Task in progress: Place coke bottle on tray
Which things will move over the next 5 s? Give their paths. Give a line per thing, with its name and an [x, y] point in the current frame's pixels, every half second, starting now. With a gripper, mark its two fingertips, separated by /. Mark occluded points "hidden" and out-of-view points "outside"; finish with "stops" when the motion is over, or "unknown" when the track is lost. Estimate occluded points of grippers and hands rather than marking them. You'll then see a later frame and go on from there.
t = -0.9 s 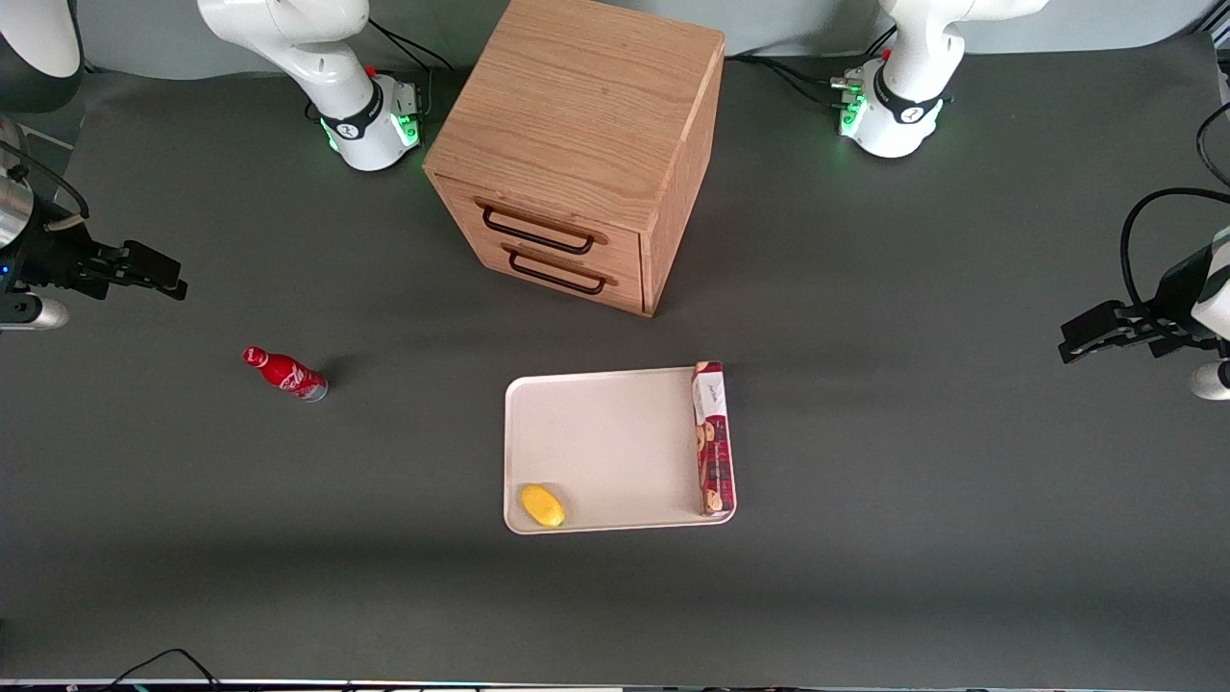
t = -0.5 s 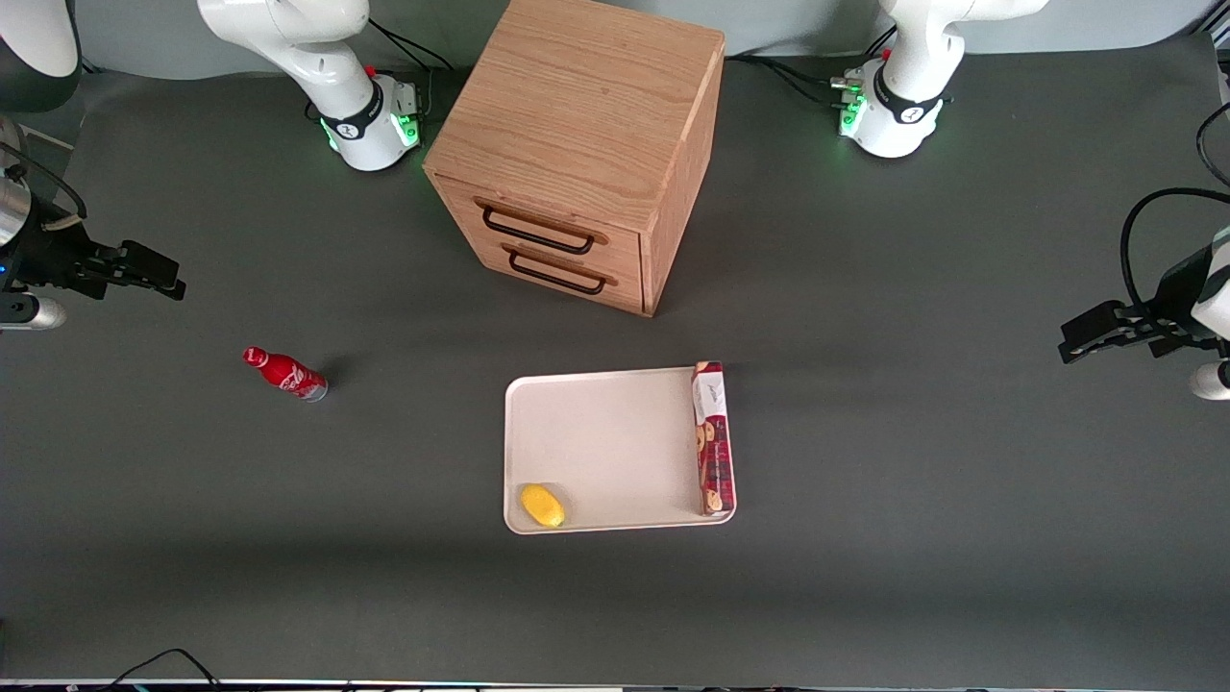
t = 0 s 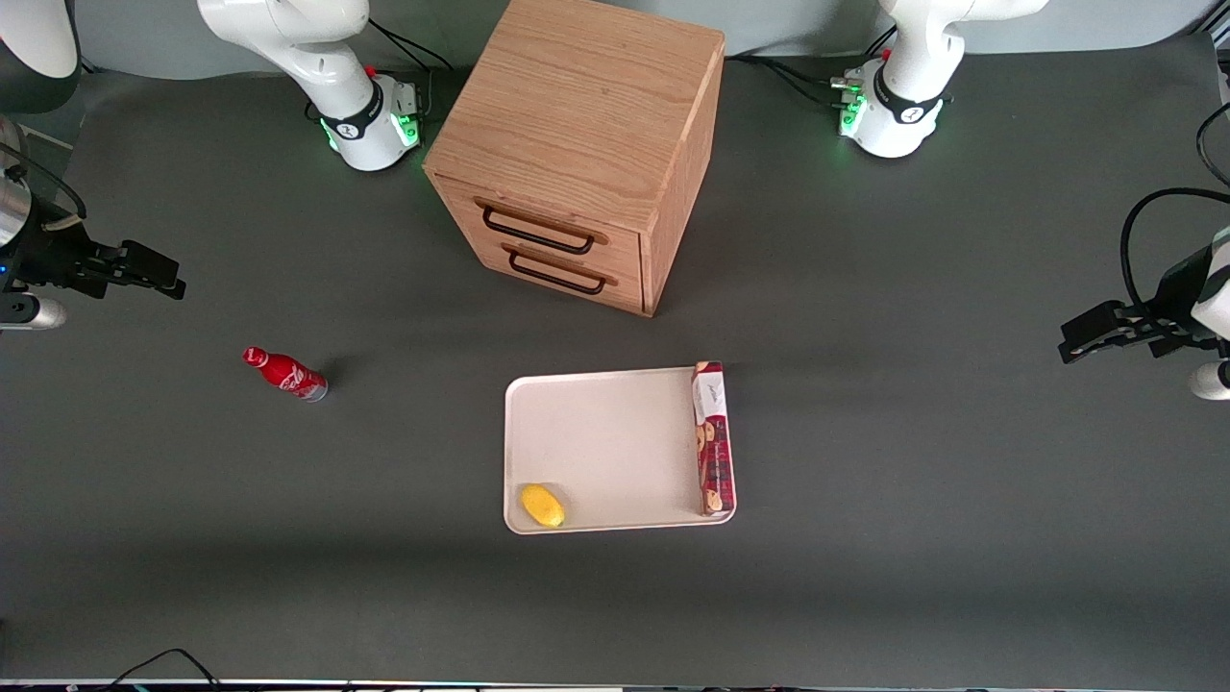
red coke bottle: [288, 375] [288, 375] [288, 375] [288, 375] [288, 375] [288, 375] [288, 375] [288, 375] [263, 354] [215, 314] [267, 309]
gripper: [108, 292]/[180, 293] [116, 289]/[187, 289] [156, 315]/[219, 317] [214, 343]/[266, 344] [225, 348]/[276, 349] [232, 359]/[282, 360] [237, 366]/[283, 367] [255, 372]/[272, 372] [244, 372]/[262, 371] [171, 326]/[193, 323] [165, 297]/[189, 292]

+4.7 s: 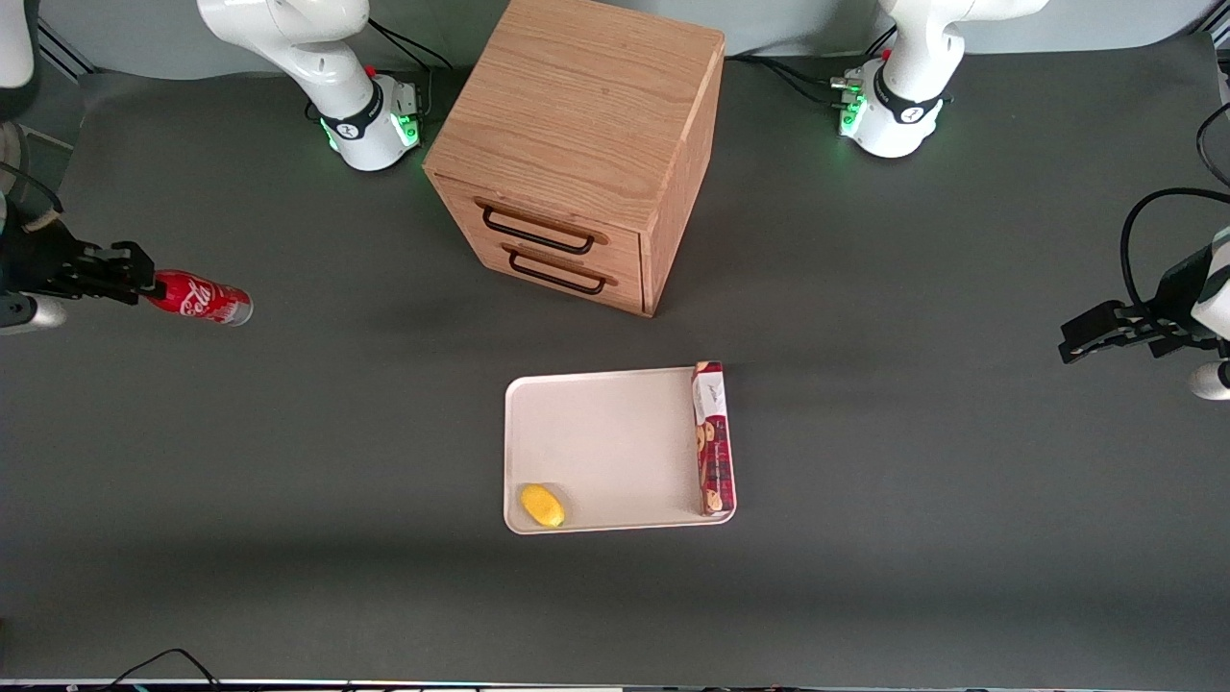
red coke bottle: [196, 298] [315, 317] [431, 339] [490, 405] [525, 424] stops
gripper: [141, 298]/[165, 294] [228, 301]/[252, 297] [399, 332]/[423, 329] [466, 414]/[488, 411] [507, 425]/[528, 422] [505, 431]/[525, 429] [498, 437]/[527, 433] [479, 438]/[536, 432] [437, 411]/[501, 404] [219, 341]/[288, 339] [130, 322]/[194, 328]

